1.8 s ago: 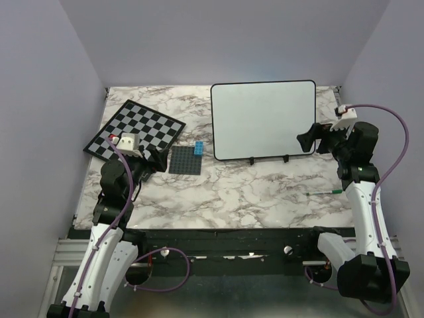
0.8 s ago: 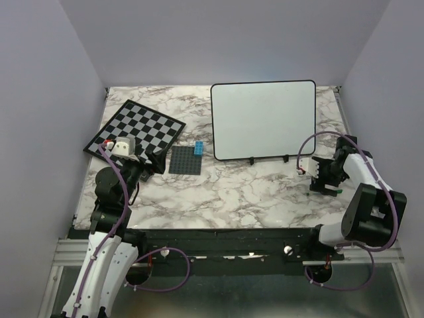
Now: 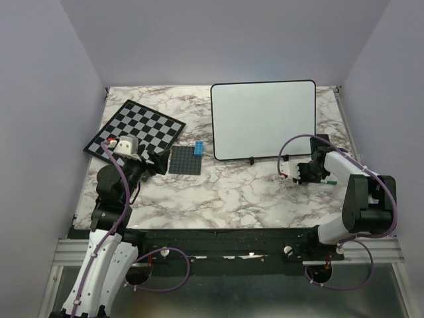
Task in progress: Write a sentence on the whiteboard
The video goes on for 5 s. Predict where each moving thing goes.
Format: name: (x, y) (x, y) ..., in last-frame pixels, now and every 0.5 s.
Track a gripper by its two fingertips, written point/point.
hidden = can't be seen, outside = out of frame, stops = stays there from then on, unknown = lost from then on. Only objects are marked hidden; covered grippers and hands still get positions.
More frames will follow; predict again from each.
white marker: (314, 181) (306, 182) (297, 180) (285, 177) (272, 172) (264, 165) (261, 162) (257, 169) (252, 178) stops
green marker cap: (332, 182) (324, 183) (313, 184) (298, 186) (282, 185) hidden hidden hidden (239, 192) stops
robot's left gripper: (147, 144)/(169, 149) (149, 144)/(170, 149) (157, 144)/(176, 151) (200, 163)/(213, 170) (234, 177)/(248, 186) (259, 173)/(271, 179) (267, 176)/(267, 176) (247, 185)/(247, 185) (241, 198)/(241, 198) (240, 196)/(241, 199) (223, 183)/(231, 200)
robot's right gripper: (306, 183)/(305, 179) (296, 186)/(295, 179) (294, 184)/(294, 184) (280, 176)/(280, 176) (268, 167)/(268, 166) (261, 158)/(261, 158) (260, 155)/(260, 155) (265, 176)/(266, 159) (251, 181)/(250, 174) (249, 179)/(249, 179) (253, 173)/(253, 173)

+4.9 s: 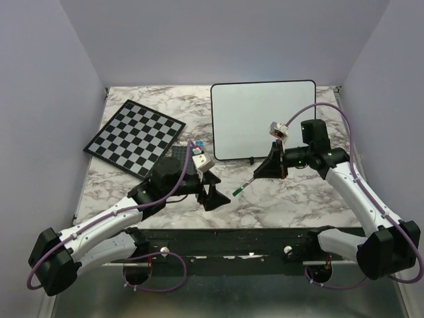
white marker: (252, 180) (252, 176) (250, 179) (248, 184) (247, 186) (245, 189) (244, 175) (245, 160) (245, 157) (245, 158) (245, 166)
green marker cap: (237, 191) (236, 188) (234, 187) (231, 189) (231, 191) (229, 196) (231, 186) (234, 176) (235, 173) (235, 174) (232, 178)
robot's left gripper: (223, 182)/(231, 200) (239, 185)/(243, 192) (239, 189)/(239, 189) (235, 193)/(235, 193) (236, 193)/(236, 193) (237, 194)/(237, 194) (234, 191)/(234, 191) (240, 176)/(240, 176) (240, 173)/(240, 173) (242, 174)/(242, 174) (238, 181)/(238, 181)
robot's right gripper: (254, 174)/(254, 174) (252, 171)/(252, 171) (255, 177)/(253, 167) (250, 194)/(246, 180) (246, 195)/(244, 186) (244, 194)/(242, 185) (247, 182)/(244, 169) (239, 173)/(237, 164) (237, 168)/(235, 163) (237, 168)/(235, 163) (242, 173)/(238, 160)

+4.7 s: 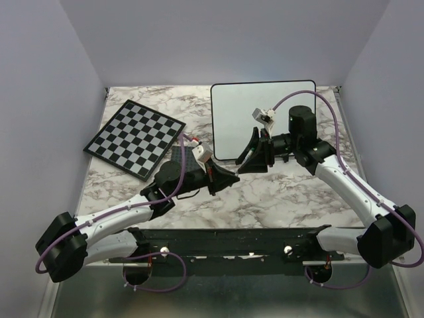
white marker: (245, 160) (245, 170) (240, 179) (237, 181) (240, 181) (241, 178) (240, 176) (240, 176) (240, 176) (243, 175) (244, 177)
green marker cap: (235, 176) (230, 179) (223, 184) (220, 185) (221, 183) (222, 180) (222, 176) (222, 177) (222, 177) (226, 175) (227, 176)
robot's left gripper: (240, 177)/(240, 177) (235, 181)/(235, 181) (228, 188)/(228, 188) (224, 188)/(224, 188) (207, 164)/(217, 185) (210, 167)/(221, 181) (222, 169)/(226, 181) (223, 177)/(225, 182) (223, 180)/(224, 181) (227, 180)/(227, 182) (228, 178)/(228, 179)
robot's right gripper: (238, 171)/(235, 163) (244, 175)/(240, 160) (242, 190)/(238, 180) (238, 188)/(238, 188) (242, 193)/(242, 192) (242, 183)/(242, 182) (241, 182)/(241, 181) (241, 182)/(241, 182) (240, 185)/(240, 182) (240, 186)/(238, 180) (238, 188)/(236, 183)

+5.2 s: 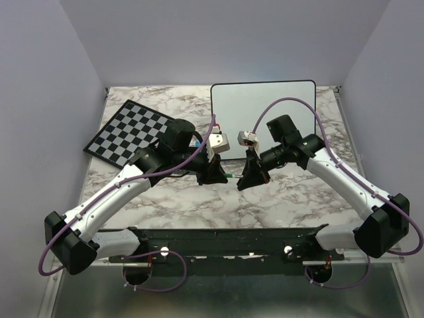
white marker: (244, 176) (256, 166) (268, 156) (272, 153) (273, 152) (273, 153) (272, 154) (271, 156) stops
green marker cap: (227, 176) (222, 180) (216, 185) hidden hidden hidden hidden hidden (213, 185) stops
robot's left gripper: (228, 178)/(228, 180) (217, 174)/(217, 176) (215, 184)/(215, 185) (218, 183)/(220, 184) (213, 184)/(214, 184) (207, 184)/(215, 185) (194, 150)/(210, 152) (206, 120)/(217, 123) (212, 118)/(218, 120) (217, 118)/(221, 119) (221, 118)/(223, 119)
robot's right gripper: (237, 187)/(237, 186) (243, 188)/(243, 187) (268, 168)/(268, 167) (274, 161)/(275, 160) (274, 161)/(274, 161) (273, 162)/(273, 161) (272, 165)/(272, 164) (271, 167)/(271, 166) stops

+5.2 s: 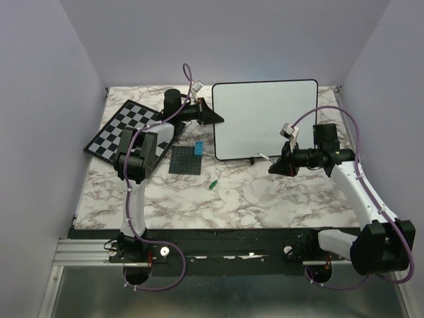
white marker: (270, 159) (270, 159) (275, 151) (276, 150) (266, 163) (261, 154) (263, 159) stops
black-framed whiteboard: (265, 119) (264, 118) (269, 118) (275, 127) (280, 158) (280, 158) (277, 157) stops
robot's left gripper: (222, 119)/(222, 119) (224, 113)/(224, 113) (225, 103)/(225, 103) (238, 140)/(238, 140) (236, 157)/(236, 157) (235, 159)/(235, 159) (232, 159)/(232, 159) stops
robot's right gripper: (270, 169)/(270, 168) (270, 170)/(271, 169) (273, 163)/(273, 163) (280, 160)/(280, 159) (269, 173)/(269, 172) (264, 163)/(264, 162) (266, 170)/(266, 169) stops

